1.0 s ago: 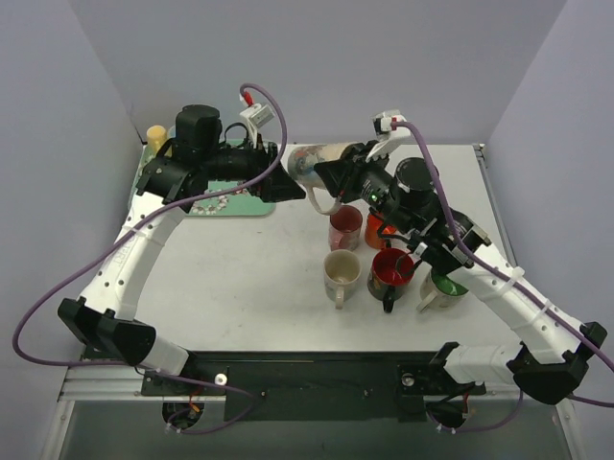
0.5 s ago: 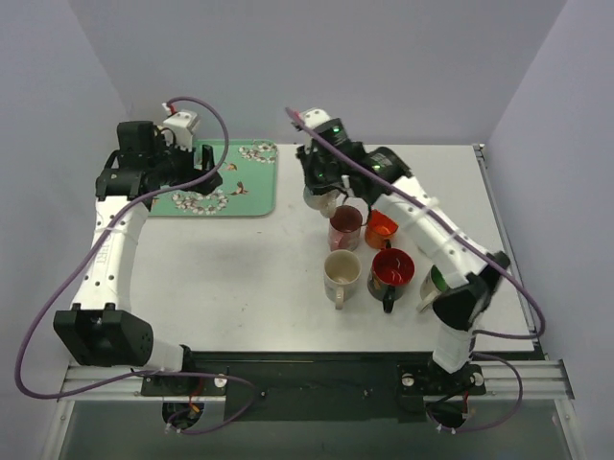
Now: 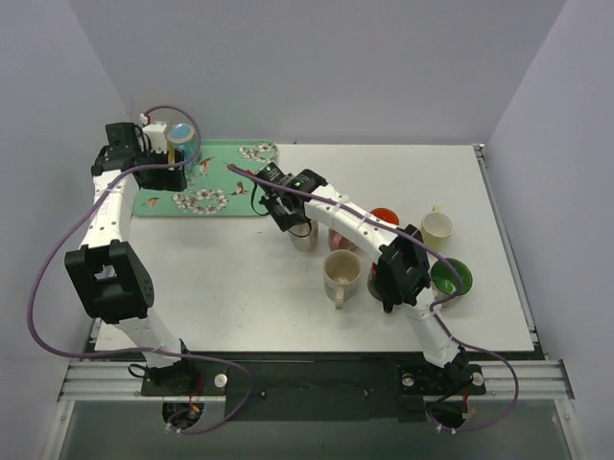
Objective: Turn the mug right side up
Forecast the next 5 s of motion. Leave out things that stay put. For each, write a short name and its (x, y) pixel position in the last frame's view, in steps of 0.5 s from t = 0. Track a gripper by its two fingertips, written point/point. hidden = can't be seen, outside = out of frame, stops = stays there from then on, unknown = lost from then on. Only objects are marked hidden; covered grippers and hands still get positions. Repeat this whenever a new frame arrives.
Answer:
blue butterfly mug: (185, 149) (185, 149) (185, 149) (188, 149) (202, 142) (232, 134) (274, 154) (274, 183) (283, 240) (297, 283) (297, 283)
robot's left gripper: (157, 183)/(187, 186) (158, 176)/(185, 176) (175, 149)/(200, 150) (185, 161)/(190, 161) (197, 173)/(203, 172) (226, 153)/(230, 153) (264, 190)/(266, 192) (248, 194)/(259, 199) (152, 185)/(184, 188) (136, 191)/(169, 193) (137, 176)/(166, 176)
robot's right gripper: (286, 226)/(287, 225) (288, 225)/(296, 222) (276, 220)/(305, 205) (282, 227)/(310, 208) (286, 224)/(318, 204) (271, 202)/(303, 191) (262, 178)/(285, 168) (269, 177)/(270, 176) (253, 270)/(254, 269) (280, 293)/(281, 292) (265, 293)/(289, 268)

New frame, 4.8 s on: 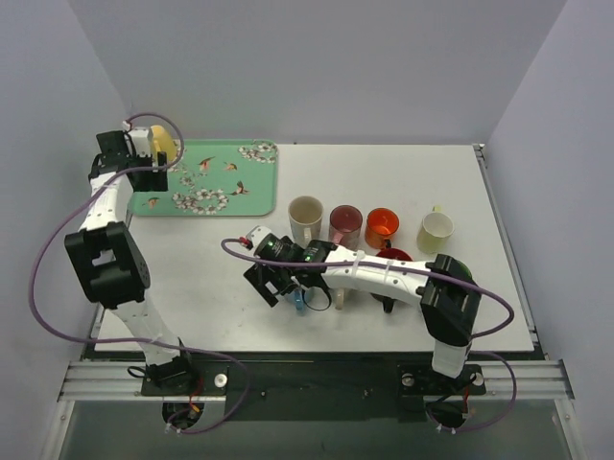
yellow mug: (162, 146) (162, 146) (165, 148) (177, 159) (197, 137) (249, 160) (253, 175) (264, 229) (269, 251) stops
robot's left gripper: (136, 185)/(167, 186) (139, 156)/(165, 154) (154, 156)/(158, 156) (164, 168)/(166, 168) (183, 154)/(186, 154) (232, 182)/(234, 183) (218, 189)/(240, 196) (142, 221)/(176, 220) (145, 226)/(178, 226) (149, 230)/(181, 231) (158, 240)/(189, 239)
robot's right gripper: (268, 296)/(289, 274) (263, 296)/(287, 267) (268, 293)/(293, 264) (276, 287)/(304, 258) (281, 234)/(313, 219) (237, 186)/(260, 176) (241, 170)/(242, 170) (243, 240)/(244, 239) (253, 259)/(254, 258) (245, 263)/(273, 247) (338, 217)/(374, 206)

